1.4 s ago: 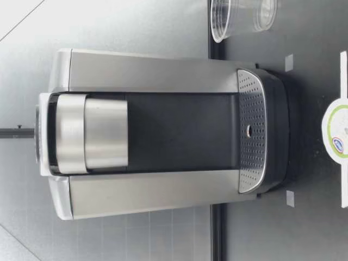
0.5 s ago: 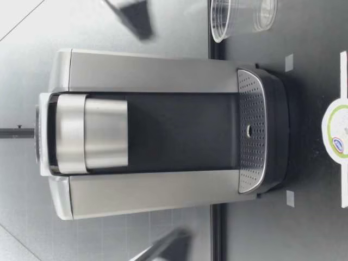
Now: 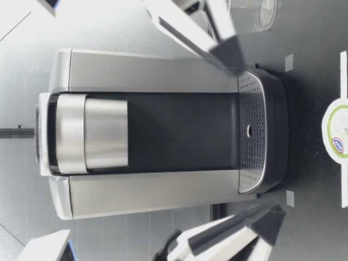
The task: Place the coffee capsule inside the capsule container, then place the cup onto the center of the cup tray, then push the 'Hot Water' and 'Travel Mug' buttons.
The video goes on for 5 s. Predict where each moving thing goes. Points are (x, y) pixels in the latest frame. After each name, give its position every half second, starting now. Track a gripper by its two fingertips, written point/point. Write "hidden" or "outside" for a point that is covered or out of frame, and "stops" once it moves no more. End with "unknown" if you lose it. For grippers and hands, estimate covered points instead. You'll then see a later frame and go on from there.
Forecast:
white coffee capsule: (344, 132) (344, 132) (344, 132) (344, 132) (344, 132) (344, 132) (341, 130) (332, 143) (304, 151) (298, 153) (284, 151)
silver coffee machine lid: (62, 134) (62, 134) (62, 134) (62, 134) (62, 134) (62, 134) (62, 134) (62, 134) (62, 134) (61, 134) (47, 134)
left gripper: (265, 203)/(282, 208) (284, 184)/(307, 195) (302, 164)/(332, 181) (315, 146)/(347, 167) (320, 132)/(347, 154) (324, 120)/(347, 143) (327, 117)/(347, 136) (306, 133)/(342, 141) (275, 141)/(308, 148) (269, 142)/(300, 149) (254, 140)/(283, 146)
right gripper: (231, 73)/(241, 72) (260, 82)/(271, 80) (290, 92)/(301, 88) (313, 100)/(324, 95) (326, 105)/(337, 101) (330, 108)/(340, 103) (332, 109)/(342, 104) (187, 112)/(197, 110) (100, 114)/(105, 113) (63, 119)/(68, 119) (24, 111)/(27, 114)

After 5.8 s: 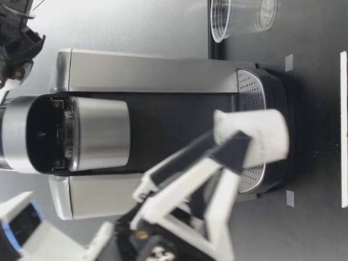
white coffee capsule: (251, 138) (146, 139) (24, 146) (16, 144) (25, 141) (39, 138) (51, 135) (59, 134) (59, 134) (59, 134) hidden
silver coffee machine lid: (19, 134) (13, 134) (12, 134) (12, 134) (12, 134) (12, 134) (12, 134) (12, 134) (12, 134) (23, 134) (46, 134)
left gripper: (222, 132)/(246, 135) (119, 133)/(143, 140) (1, 145)/(26, 154) (0, 139)/(21, 147) (5, 134)/(37, 141) (16, 130)/(54, 137) (18, 129)/(54, 135) (21, 147)/(48, 152) (59, 194)/(72, 198) (106, 224)/(115, 229) (112, 226)/(122, 232)
right gripper: (0, 111)/(0, 115) (3, 106)/(4, 108) (8, 98)/(12, 96) (11, 87)/(15, 88) (14, 81)/(19, 83) (16, 80)/(21, 81) (17, 79)/(23, 80) (12, 79)/(18, 81) (5, 89)/(11, 91) (6, 100)/(10, 103) (1, 105)/(3, 109)

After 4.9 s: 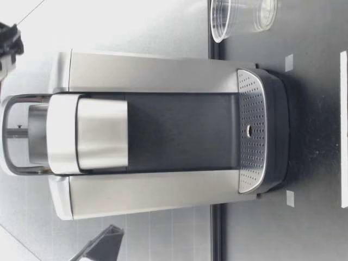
clear plastic cup: (242, 12) (242, 12) (242, 12) (242, 12) (242, 12) (242, 12) (240, 12) (225, 21) (199, 64) (206, 101) (213, 116)
silver coffee machine lid: (46, 134) (52, 134) (61, 134) stops
left gripper: (112, 226)/(122, 232) (113, 227)/(123, 232) (118, 231)/(128, 237) (125, 239)/(135, 245) (128, 245)/(138, 251) (134, 248)/(144, 254) (135, 249)/(146, 255) (136, 249)/(147, 255) (136, 249)/(147, 255) (140, 253)/(150, 258) outside
right gripper: (0, 99)/(0, 103) (13, 110)/(19, 110) (28, 96)/(34, 96) outside outside outside outside outside (181, 34)/(186, 30) (189, 73)/(194, 68) (196, 89)/(200, 84)

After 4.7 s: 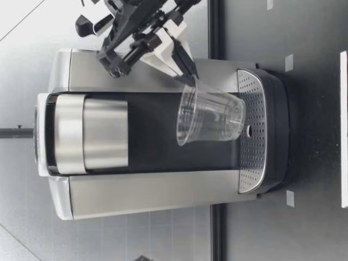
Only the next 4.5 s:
clear plastic cup: (209, 113) (215, 118) (220, 122) stops
left gripper: (142, 256)/(152, 260) outside outside outside outside outside (36, 249)/(49, 252) (28, 250)/(42, 253) (27, 253)/(42, 255) (30, 254)/(45, 256)
right gripper: (193, 86)/(197, 81) (198, 92)/(203, 86) (200, 96)/(206, 89) (182, 91)/(194, 77) (130, 66)/(140, 57) (52, 51)/(59, 49) (5, 40)/(13, 40) (1, 43)/(9, 44) stops

